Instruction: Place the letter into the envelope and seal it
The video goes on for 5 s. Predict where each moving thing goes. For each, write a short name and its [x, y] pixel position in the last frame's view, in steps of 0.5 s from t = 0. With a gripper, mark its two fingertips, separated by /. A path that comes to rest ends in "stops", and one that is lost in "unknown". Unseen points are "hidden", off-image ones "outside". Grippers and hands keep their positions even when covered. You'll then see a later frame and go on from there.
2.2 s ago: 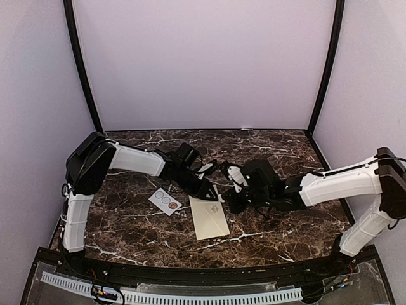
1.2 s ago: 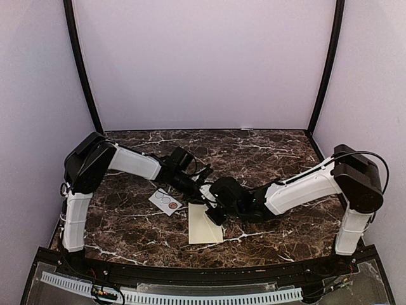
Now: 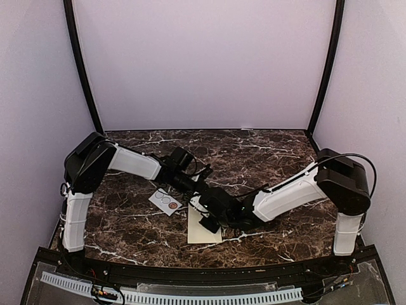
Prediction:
robot's left gripper: [211, 204]/[215, 203] [211, 204]/[215, 203] [211, 204]/[215, 203] [211, 200]/[216, 199] [197, 186]/[202, 185] [184, 207]/[187, 206] [185, 210]/[187, 209] stops
robot's right gripper: [203, 212]/[203, 212] [200, 215]/[201, 213] [195, 222]/[203, 209] [211, 198]/[222, 189] [219, 192]/[224, 191] [209, 203]/[209, 203] [204, 207]/[204, 207] [201, 203]/[202, 203] [206, 200]/[206, 200] [209, 203]/[209, 202] [210, 204]/[211, 204]

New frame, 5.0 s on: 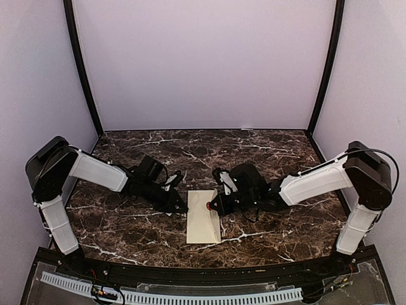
red seal sticker: [209, 206] [207, 207] [204, 208] [202, 210] stops
robot's left gripper: [185, 211]/[187, 210] [185, 211]/[187, 211] [185, 212]/[188, 211] [186, 212]/[188, 212] [196, 205]/[198, 204] [200, 210]/[202, 209] [199, 212]/[201, 212] [200, 212]/[201, 211] [202, 200]/[204, 200] [202, 203]/[204, 203] [203, 211]/[204, 211]
robot's right gripper: [210, 205]/[211, 205] [211, 209]/[211, 208] [208, 209]/[208, 209] [207, 212]/[207, 211] [206, 212]/[206, 212] [206, 212]/[206, 212] [206, 212]/[206, 212] [206, 212]/[206, 212] [205, 211]/[206, 211] [208, 206]/[210, 205] [211, 207]/[213, 206]

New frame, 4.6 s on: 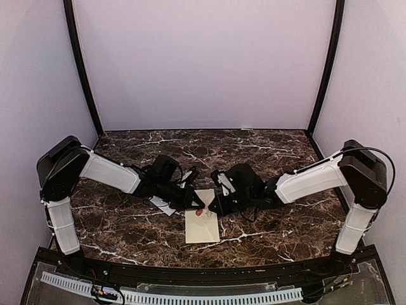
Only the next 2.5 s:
robot's left gripper: [203, 207]/[204, 206] [203, 212]/[204, 212] [203, 214]/[204, 214] [204, 196]/[210, 196] [164, 166]/[175, 164] [94, 167]/[104, 159]
robot's right gripper: [209, 207]/[212, 207] [211, 207]/[213, 206] [212, 207]/[214, 206] [212, 189]/[219, 188] [226, 170]/[245, 169] [290, 155]/[309, 161]

